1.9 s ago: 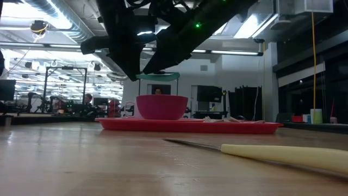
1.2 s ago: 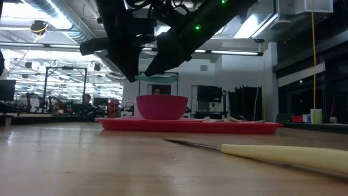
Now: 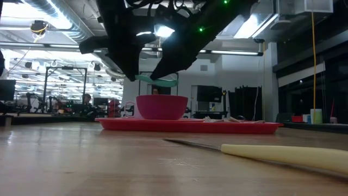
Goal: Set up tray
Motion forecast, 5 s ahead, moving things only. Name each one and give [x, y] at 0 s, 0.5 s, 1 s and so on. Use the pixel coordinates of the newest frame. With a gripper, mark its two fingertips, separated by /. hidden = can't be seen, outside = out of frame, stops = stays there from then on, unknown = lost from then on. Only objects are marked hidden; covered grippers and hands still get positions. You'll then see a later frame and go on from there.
teal-handled utensil: [146, 79] [150, 74] [151, 73] [152, 72] [152, 72] [153, 72] [154, 73] [157, 77] [159, 78] [183, 74] [198, 76]
robot's left gripper: [135, 79]/[134, 79] [138, 73]/[137, 73] [138, 71]/[137, 72] [138, 71]/[137, 71] [137, 70]/[136, 70] [139, 69]/[134, 71] [142, 44]/[136, 46] [133, 37]/[132, 37] [114, 23]/[114, 23] [110, 28]/[109, 28] [110, 28]/[109, 28]
robot's right gripper: [152, 75]/[155, 72] [151, 74]/[154, 71] [152, 75]/[155, 73] [152, 73]/[155, 71] [153, 72]/[155, 71] [153, 72]/[155, 71] [154, 74]/[156, 72] [156, 77]/[158, 76] [158, 78]/[160, 77] [179, 72]/[182, 71] [198, 77]/[203, 77]

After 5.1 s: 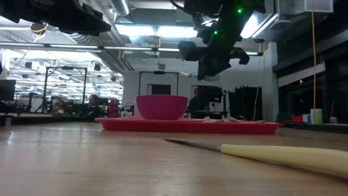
teal-handled utensil: [201, 77] [202, 83] [211, 79] [219, 75] [219, 93] [219, 109] [220, 115] [220, 117] [221, 121] stops
robot's right gripper: [199, 77]/[204, 77] [200, 82]/[205, 83] [212, 79]/[216, 80] [215, 74]/[219, 75] [217, 93]/[222, 95] [216, 108]/[221, 109] [216, 114]/[221, 116] [216, 117]/[221, 118] [217, 121]/[222, 122] stops

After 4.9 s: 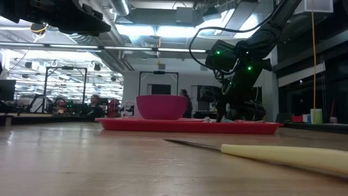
robot's right gripper: [216, 121]/[222, 122] [216, 121]/[222, 122] [213, 120]/[224, 123] [211, 118]/[222, 121] [212, 103]/[222, 107] [200, 87]/[207, 89] [194, 74]/[195, 75] [189, 72]/[189, 72] [211, 50]/[211, 50] [236, 27]/[236, 27] [264, 46]/[264, 47]

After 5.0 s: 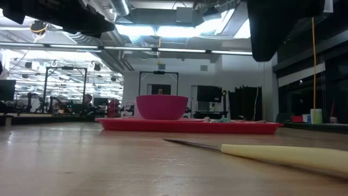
yellow-handled knife: [264, 153] [264, 153] [264, 153] [264, 153] [263, 154] [259, 154] [264, 143] [249, 72] [222, 81] [218, 74] [221, 70]
robot's right gripper: [264, 46]/[264, 47] [248, 45]/[255, 52] [255, 76]/[270, 84] [259, 139]/[274, 133] [255, 155]/[271, 148] [258, 154]/[265, 152] [256, 140]/[263, 138] [243, 72]/[246, 73] [210, 67]/[216, 70] [203, 60]/[209, 63] [213, 69]/[217, 72]

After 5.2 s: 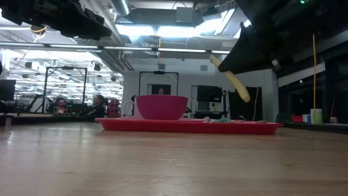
yellow-handled knife: [224, 69] [242, 68] [241, 73] [246, 88] [244, 100] [247, 113] [247, 121] stops
robot's right gripper: [219, 67]/[222, 69] [236, 63]/[238, 65] [233, 72]/[236, 73] [248, 87]/[252, 88] [240, 95]/[243, 96] [242, 109]/[246, 109] [243, 120]/[247, 120] [242, 121]/[248, 121] [241, 120]/[248, 121] [239, 109]/[245, 110] [228, 79]/[230, 79]

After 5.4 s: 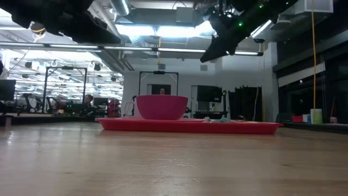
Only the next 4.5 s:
robot's left gripper: [119, 40]/[119, 40] [109, 36]/[109, 36] [93, 32]/[93, 32] [92, 35]/[91, 35] [95, 50]/[95, 50] stops
robot's right gripper: [201, 59]/[201, 59] [199, 64]/[199, 64] [207, 55]/[207, 55] [237, 33]/[237, 33] [252, 40]/[252, 40] [261, 46]/[261, 46] [262, 50]/[262, 50] stops

